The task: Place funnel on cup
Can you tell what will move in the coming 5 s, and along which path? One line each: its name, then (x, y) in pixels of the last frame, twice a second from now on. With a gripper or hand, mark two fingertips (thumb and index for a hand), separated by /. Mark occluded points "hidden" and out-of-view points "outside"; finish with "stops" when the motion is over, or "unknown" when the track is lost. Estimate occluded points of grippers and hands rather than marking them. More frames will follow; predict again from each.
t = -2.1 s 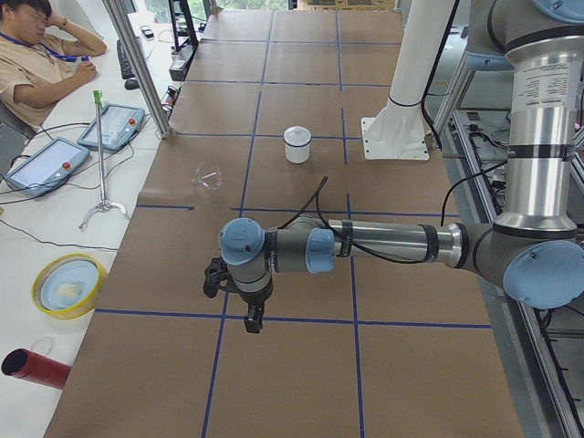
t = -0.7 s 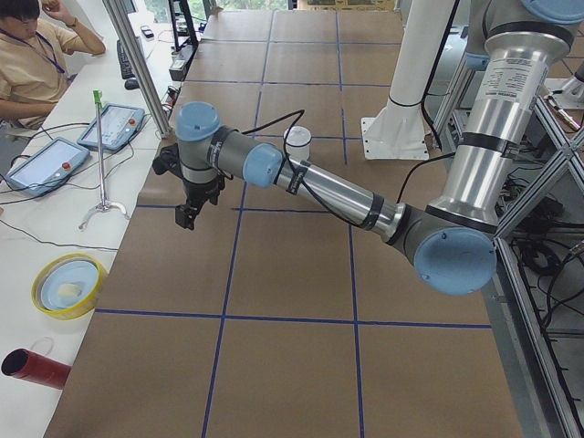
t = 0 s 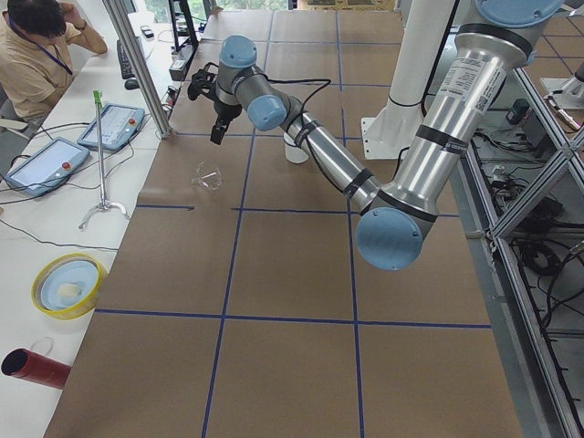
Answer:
white round lid: (297, 136) (297, 136) (297, 136) (297, 136) (297, 136) (297, 136) (297, 136) (297, 137) (296, 143) (294, 148) (291, 158)
human hand on the left: (64, 18)/(57, 7) (65, 20)/(58, 10) (66, 21)/(59, 11) (67, 22)/(60, 12) (66, 21)/(59, 11) (65, 20)/(57, 9) (62, 18)/(54, 7) (47, 16)/(42, 4) (47, 18)/(41, 8) (47, 21)/(41, 11) (46, 22)/(40, 13)
human hand on the right: outside outside outside outside outside outside outside (56, 90)/(64, 91) (65, 81)/(74, 82) (73, 72)/(83, 74) (78, 68)/(88, 70)
robot's left gripper: (219, 142)/(231, 121) (267, 128)/(270, 107) (286, 129)/(284, 112) (291, 138)/(288, 122) (294, 138)/(291, 123) (296, 137)/(293, 123) (296, 138)/(293, 124) (297, 136)/(295, 128) (298, 130)/(297, 125) (291, 131)/(292, 125) (287, 166)/(288, 160)

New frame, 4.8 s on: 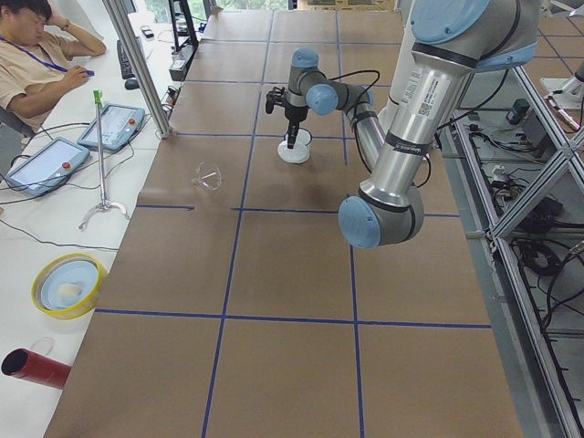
white round lid: (293, 151) (290, 165) (287, 179) (286, 186) stops
robot's left gripper: (290, 149)/(291, 143) (284, 177)/(285, 171) (283, 182)/(285, 176) (284, 184)/(285, 178) (284, 186)/(286, 178) (281, 171)/(280, 153) (261, 149)/(249, 129) (234, 155)/(218, 138) (216, 172)/(200, 156) (207, 173)/(193, 160) (204, 170)/(192, 158)

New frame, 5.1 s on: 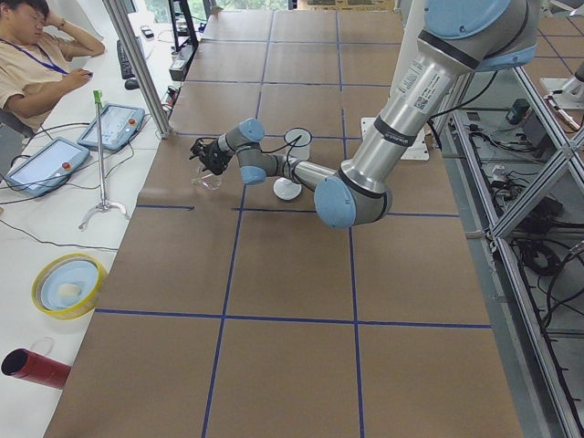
clear funnel: (208, 176) (205, 174) (203, 171) (203, 169) (203, 169) (203, 170) (204, 169) (205, 168) (213, 163) (243, 145) (272, 126)
robot's left gripper: (204, 170)/(192, 158) (200, 166)/(195, 161) (195, 145)/(195, 145) (196, 149)/(194, 147) (202, 151)/(185, 141) (204, 159)/(186, 151) (203, 163)/(187, 156) (196, 163)/(191, 160) (194, 155)/(193, 155) (211, 130)/(210, 130) (250, 110)/(250, 109)

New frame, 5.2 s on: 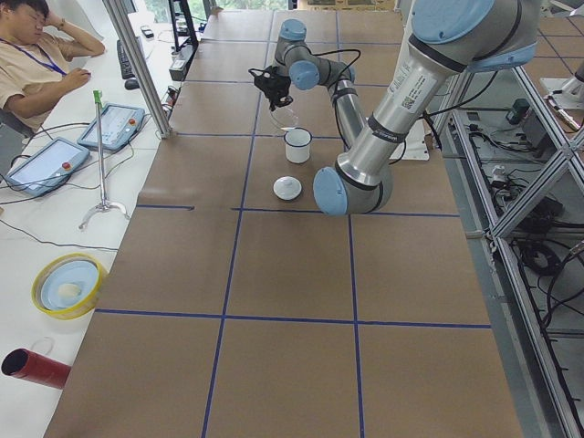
clear funnel: (284, 119) (292, 121) (300, 123) (301, 128) (298, 133) stops
robot's left gripper: (272, 111)/(271, 110) (298, 111)/(297, 111) (299, 114)/(299, 114) (298, 122)/(298, 121) (296, 125)/(296, 125) (294, 129)/(293, 127) (292, 129)/(288, 115) (261, 148)/(266, 129) (229, 225)/(239, 200) (256, 309)/(262, 277) (264, 324)/(269, 291)

